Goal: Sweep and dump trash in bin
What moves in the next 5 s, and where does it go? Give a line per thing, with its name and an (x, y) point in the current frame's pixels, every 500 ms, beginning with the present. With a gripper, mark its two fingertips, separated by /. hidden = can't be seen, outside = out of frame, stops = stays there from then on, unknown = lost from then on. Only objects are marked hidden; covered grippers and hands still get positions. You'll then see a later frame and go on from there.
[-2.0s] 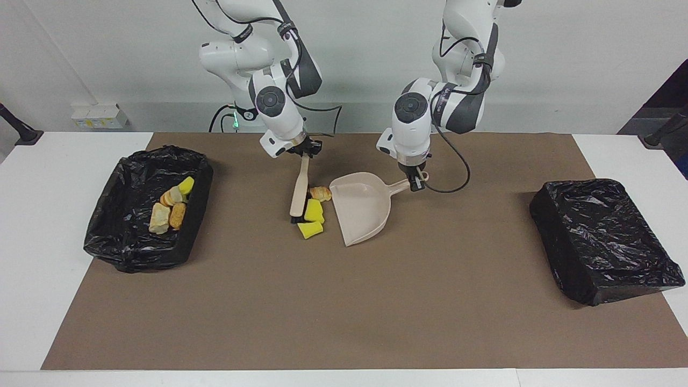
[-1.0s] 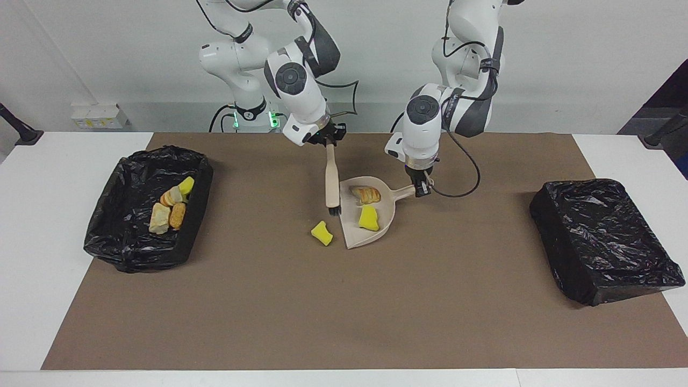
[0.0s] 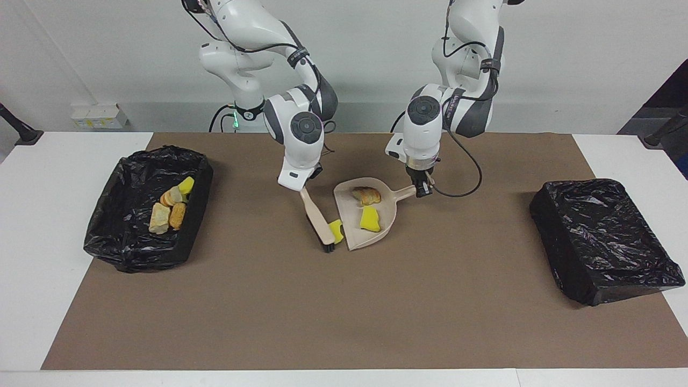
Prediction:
beige hand brush: (317, 219) (345, 204) (321, 190) (309, 181) (350, 175) (365, 172) (367, 175) stops
beige dustpan: (367, 211) (374, 214) (382, 217) (412, 207) (448, 192) (477, 188) (541, 191) (611, 194) (641, 202) (659, 198) (668, 190)
small croissant: (367, 196) (369, 199) (381, 201) (409, 191) (442, 177) (469, 172) (531, 174) (599, 177) (623, 188) (601, 202) (586, 207)
yellow sponge piece: (370, 219) (379, 216) (392, 219) (422, 212) (461, 199) (492, 194) (558, 195) (629, 196) (651, 207) (631, 223) (618, 228)
yellow sponge piece: (335, 230) (363, 216) (375, 220) (402, 210) (440, 194) (469, 189) (533, 192) (601, 195) (625, 206) (609, 221) (598, 227)
left gripper: (299, 190)/(307, 186) (329, 172)/(339, 169) (311, 154)/(321, 152) (303, 144)/(314, 144) (342, 142)/(352, 141) (357, 142)/(367, 141) (360, 148)/(370, 147) (359, 154)/(377, 152) (348, 164)/(377, 163) (285, 172)/(321, 177) (220, 152)/(261, 161)
right gripper: (419, 187)/(424, 197) (425, 189)/(429, 199) (438, 192)/(442, 203) (471, 185)/(476, 198) (508, 171)/(512, 186) (538, 165)/(544, 179) (609, 163)/(616, 177) outside outside outside outside

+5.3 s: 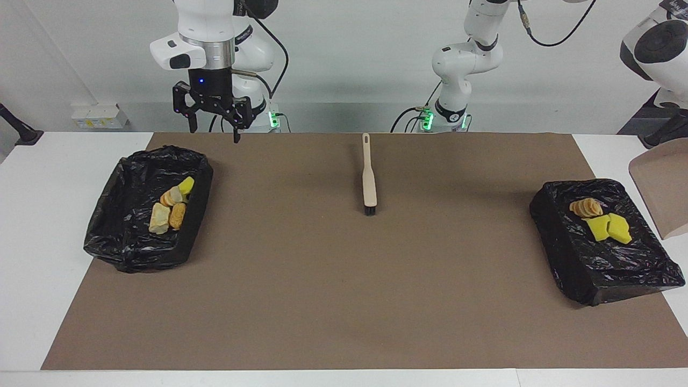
beige dustpan: (672, 187) (624, 192) (565, 203) (509, 224) (440, 254) (380, 268) (379, 272) (367, 273) stops
left gripper: (192, 133)/(237, 143) (162, 117)/(208, 126) (140, 116)/(186, 123) (127, 123)/(172, 128) (132, 127)/(174, 132) (133, 126)/(174, 132) stops
right gripper: outside outside (631, 158)/(642, 171) (558, 171)/(570, 181) (451, 191)/(466, 194) (386, 208)/(401, 210) (383, 213)/(398, 215) (378, 216)/(409, 219) (427, 208)/(466, 210) (480, 189)/(520, 191) (508, 165)/(549, 168)

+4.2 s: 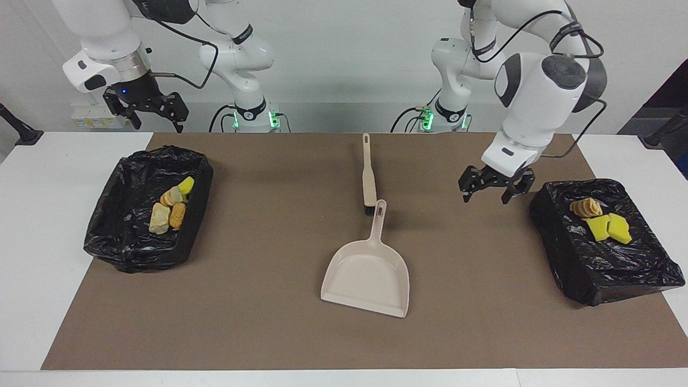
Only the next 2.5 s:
right gripper: (466, 201)/(505, 203) (494, 177)/(534, 180) (522, 153)/(563, 157) (520, 146)/(561, 151) stops

